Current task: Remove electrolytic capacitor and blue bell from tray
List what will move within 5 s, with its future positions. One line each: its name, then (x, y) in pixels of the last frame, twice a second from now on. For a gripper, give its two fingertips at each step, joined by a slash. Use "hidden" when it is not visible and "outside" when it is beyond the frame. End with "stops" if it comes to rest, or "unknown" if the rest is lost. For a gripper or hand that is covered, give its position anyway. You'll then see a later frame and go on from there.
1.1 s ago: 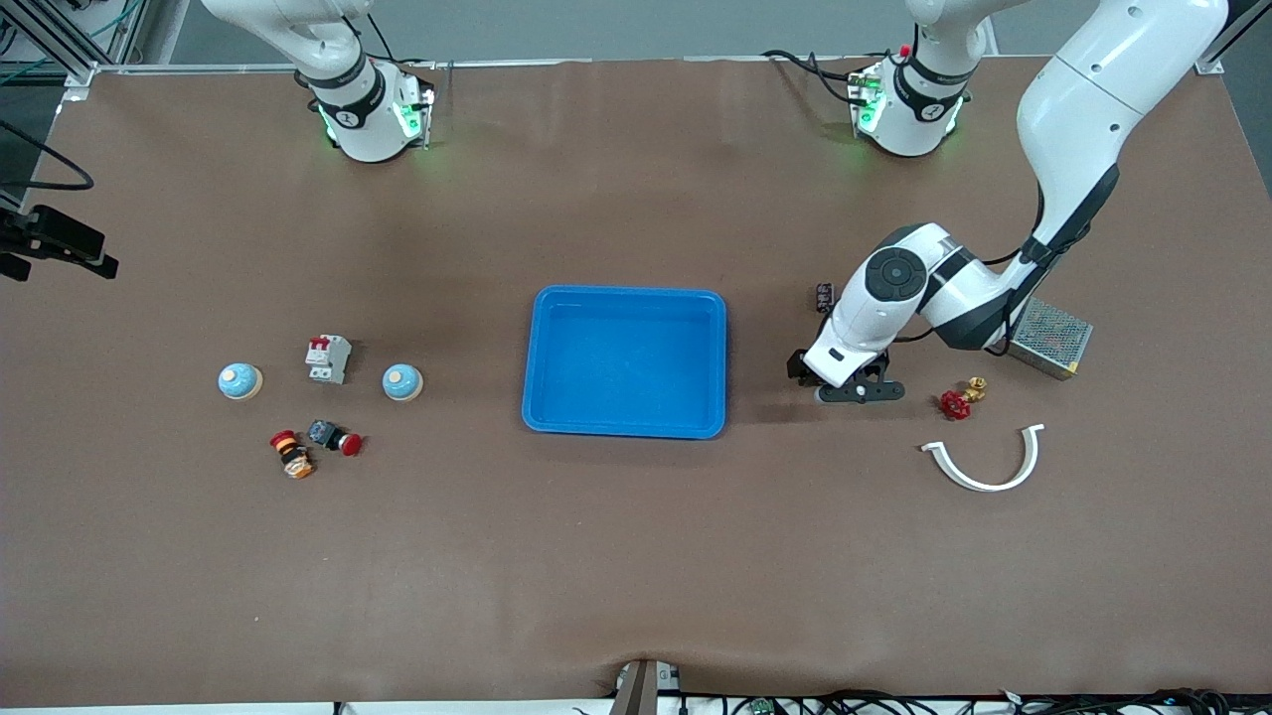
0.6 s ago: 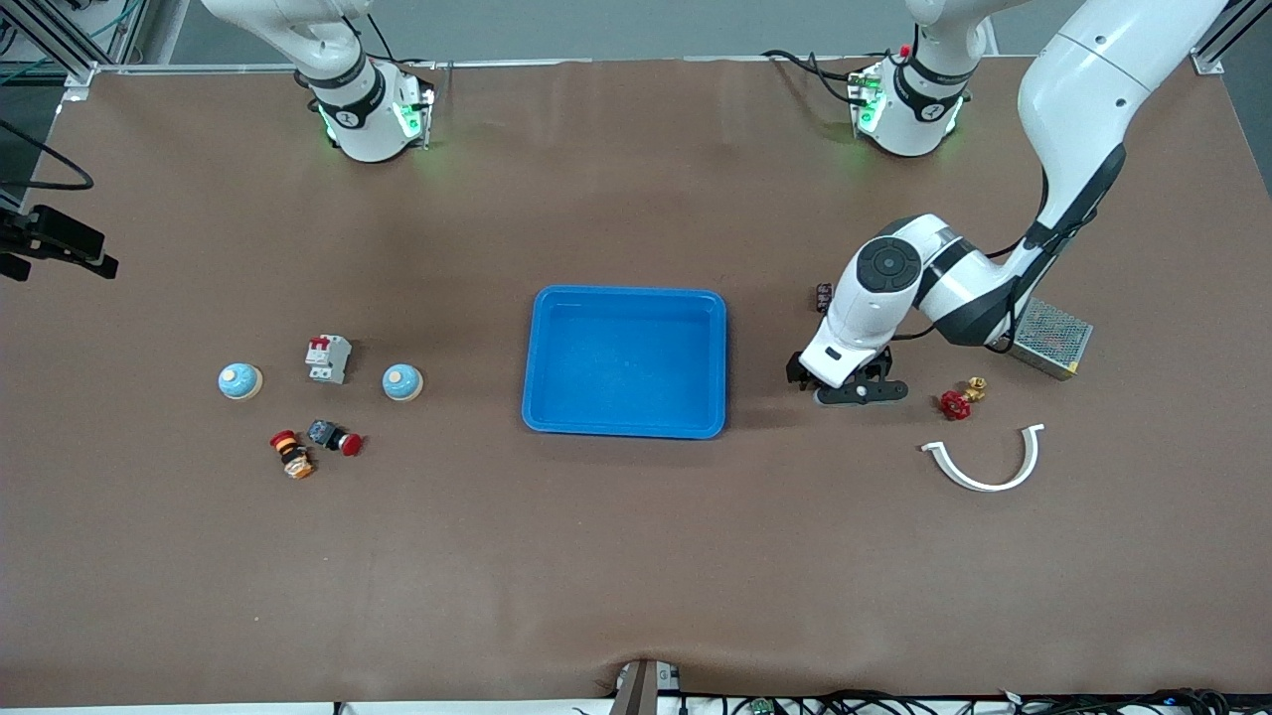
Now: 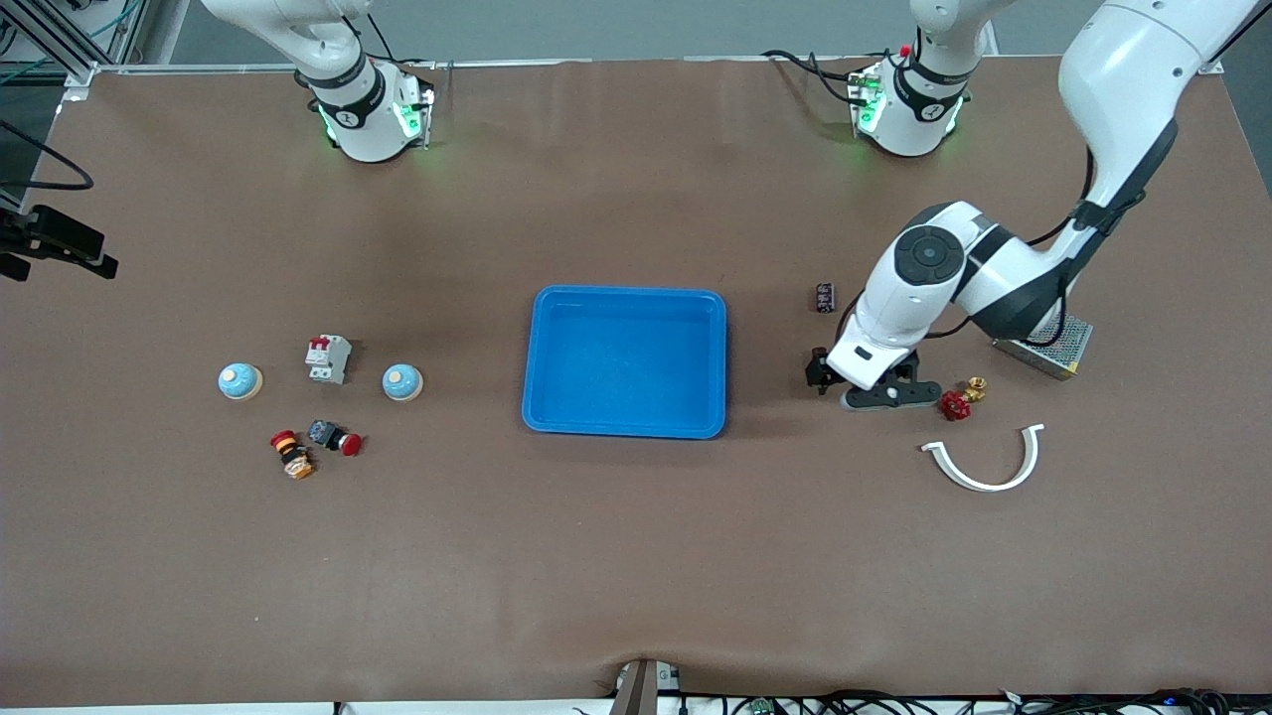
robot's left gripper: (824, 390)/(879, 385) (879, 406)/(939, 398) (961, 421)/(1028, 415) (980, 423)/(1047, 417) (1015, 432)/(1084, 429) (1024, 432)/(1094, 432) (1041, 401)/(1118, 401) (1069, 349)/(1151, 349) (1084, 295)/(1172, 298) (1094, 294)/(1182, 296) (1102, 295)/(1190, 296)
robot's right gripper: (30, 273)/(112, 271) (31, 274)/(112, 272) (33, 275)/(114, 272) (34, 275)/(115, 272) (38, 277)/(119, 275) (41, 278)/(122, 274) (52, 264)/(133, 260) (55, 264)/(136, 259) (51, 268)/(131, 264) (45, 287)/(126, 283) (40, 300)/(122, 297)

